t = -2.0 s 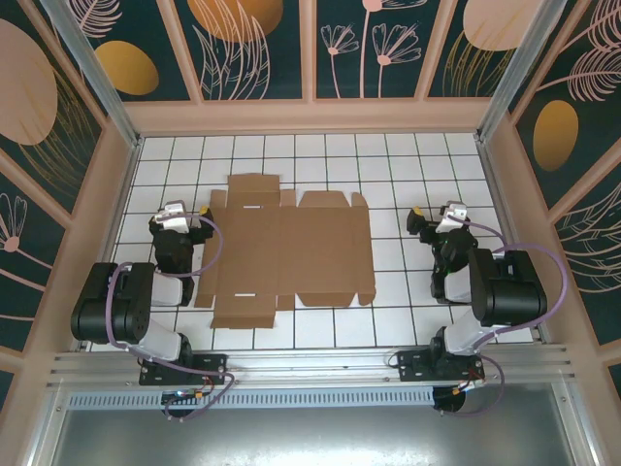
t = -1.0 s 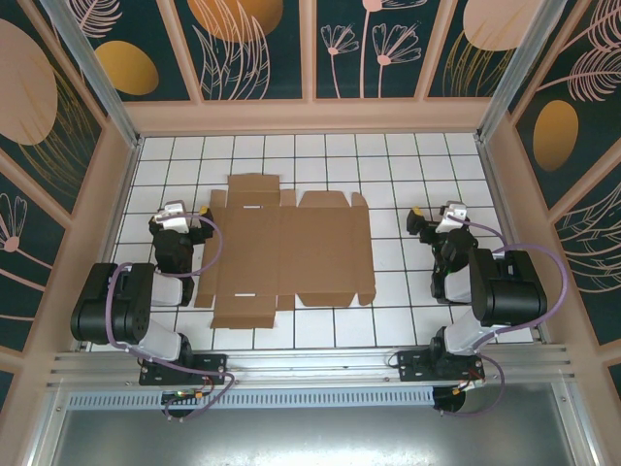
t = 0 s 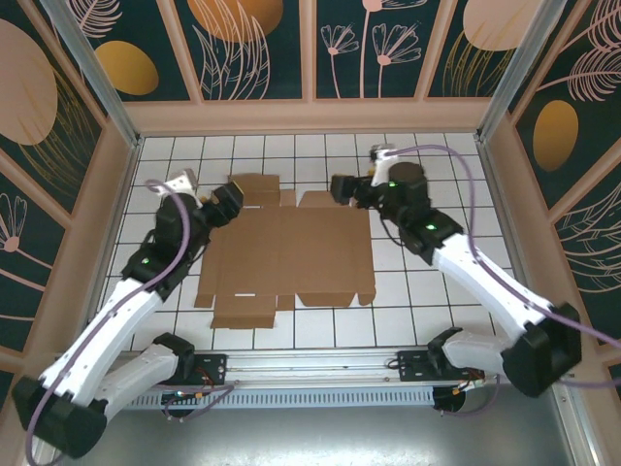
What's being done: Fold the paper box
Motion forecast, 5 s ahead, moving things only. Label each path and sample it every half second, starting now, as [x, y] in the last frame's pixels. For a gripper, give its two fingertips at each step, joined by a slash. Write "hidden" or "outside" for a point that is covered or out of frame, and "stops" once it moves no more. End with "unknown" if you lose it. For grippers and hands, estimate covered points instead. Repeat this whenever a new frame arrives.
brown cardboard box blank: [282, 251] [282, 251] [290, 244] [297, 237] [292, 237] [284, 239] [285, 241] [288, 243] [288, 243] [289, 242] [293, 240]
robot's left gripper: [207, 198]/[233, 186] [243, 255]/[243, 255] [246, 263]/[247, 262] [256, 228]/[256, 227] [297, 202]/[298, 201] [282, 186]/[282, 186] [265, 246]/[266, 246] [262, 238]/[262, 237] [266, 218]/[266, 218] [261, 243]/[261, 242] [264, 240]/[265, 240]
robot's right gripper: [335, 177]/[368, 173] [313, 226]/[313, 226] [316, 223]/[316, 223] [335, 230]/[335, 230] [293, 269]/[294, 269] [324, 217]/[325, 217] [327, 220]/[327, 220] [330, 244]/[330, 244] [327, 217]/[338, 217] [356, 209]/[376, 216] [347, 208]/[358, 215]

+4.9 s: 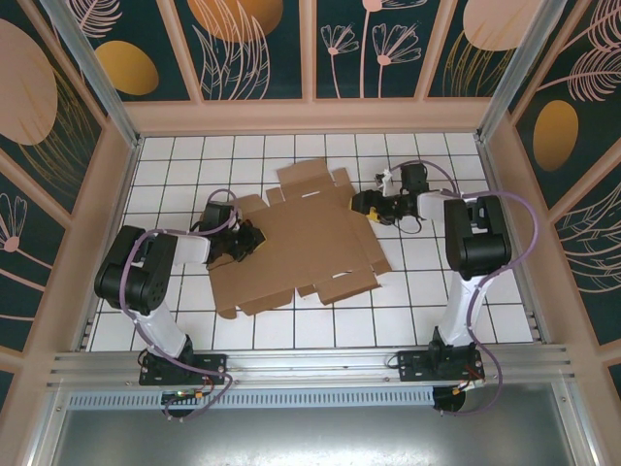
brown cardboard box blank: [293, 240] [294, 239] [294, 234] [286, 234] [277, 241] [269, 247] [271, 244] [284, 236] [290, 235] stops
robot's right gripper: [349, 208]/[363, 215] [345, 217]/[350, 223] [341, 200]/[342, 201] [315, 200]/[321, 200] [272, 217]/[294, 213] [253, 228]/[279, 221] [263, 222]/[287, 219] [309, 199]/[326, 201] [338, 202]/[339, 202] [348, 219]/[355, 219] [352, 222]/[355, 221]

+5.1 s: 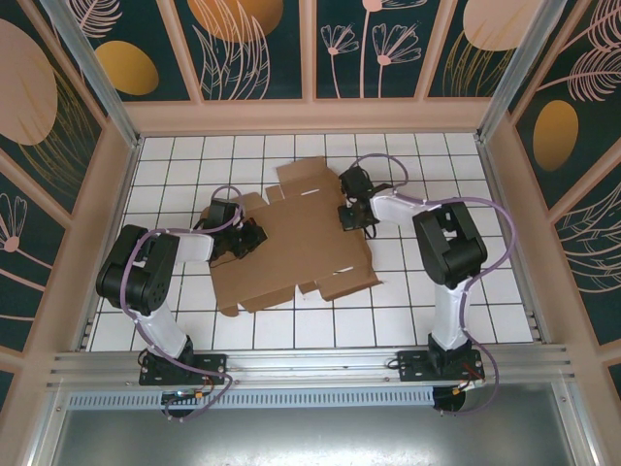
brown cardboard box blank: [291, 238] [290, 237] [292, 236] [284, 234] [280, 236] [273, 240] [274, 240] [276, 240] [278, 241] [284, 248] [291, 256]
robot's left gripper: [265, 238]/[265, 238] [264, 237]/[264, 237] [263, 238]/[263, 238] [263, 240]/[264, 240] [270, 246]/[271, 246] [277, 251]/[277, 251] [279, 230]/[280, 229] [251, 233]/[252, 233] [249, 259]/[249, 259] [281, 275]/[282, 275] [304, 280]/[305, 280]
robot's right gripper: [351, 222]/[353, 221] [350, 220]/[351, 220] [347, 218]/[353, 218] [344, 219]/[346, 219] [338, 215]/[339, 214] [324, 211]/[329, 209] [332, 208]/[346, 205] [340, 199]/[351, 199] [325, 234]/[325, 234] [319, 213]/[319, 213] [315, 213]/[315, 213]

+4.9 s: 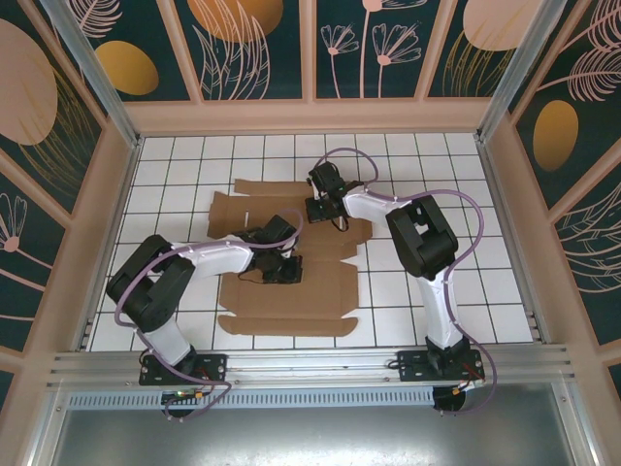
robot's left gripper: [298, 279]/[299, 279] [308, 259]/[308, 259] [298, 210]/[298, 210] [293, 215]/[293, 215] [291, 216]/[292, 216] [290, 215]/[291, 215] [288, 214]/[289, 214] [292, 199]/[292, 199] [296, 200]/[297, 200] [300, 196]/[301, 195] [289, 221]/[289, 221]
robot's right gripper: [315, 213]/[315, 213] [323, 217]/[324, 217] [340, 174]/[354, 176] [343, 179]/[357, 181] [338, 185]/[346, 186] [325, 188]/[331, 189] [309, 190]/[320, 190] [348, 191]/[363, 192] [356, 203]/[367, 206] [361, 211]/[364, 213] [363, 211]/[365, 212]

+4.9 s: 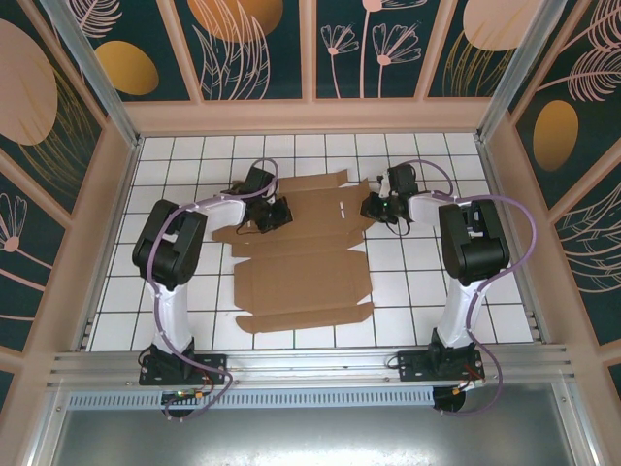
robot's right gripper: [363, 211]/[365, 212] [352, 202]/[355, 202] [325, 205]/[336, 205] [308, 211]/[329, 210] [306, 211]/[327, 210] [345, 192]/[365, 194] [359, 197]/[360, 197] [355, 201]/[369, 195] [355, 209]/[375, 211] [343, 221]/[355, 224] [326, 232]/[338, 234]

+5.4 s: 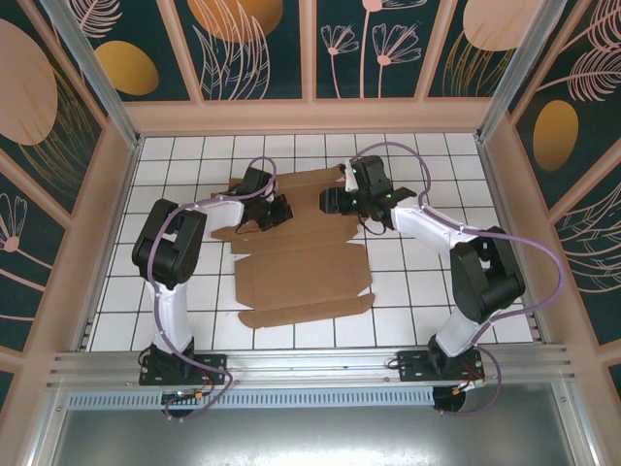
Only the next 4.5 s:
robot's left gripper: [290, 216]/[290, 216] [245, 176]/[248, 173] [226, 185]/[242, 170] [223, 179]/[240, 165] [234, 183]/[246, 171] [253, 180]/[266, 169] [214, 178]/[230, 165] [214, 211]/[225, 201] [229, 209]/[236, 200] [248, 205]/[258, 192]
robot's right gripper: [323, 202]/[340, 202] [288, 210]/[318, 201] [288, 222]/[314, 213] stops

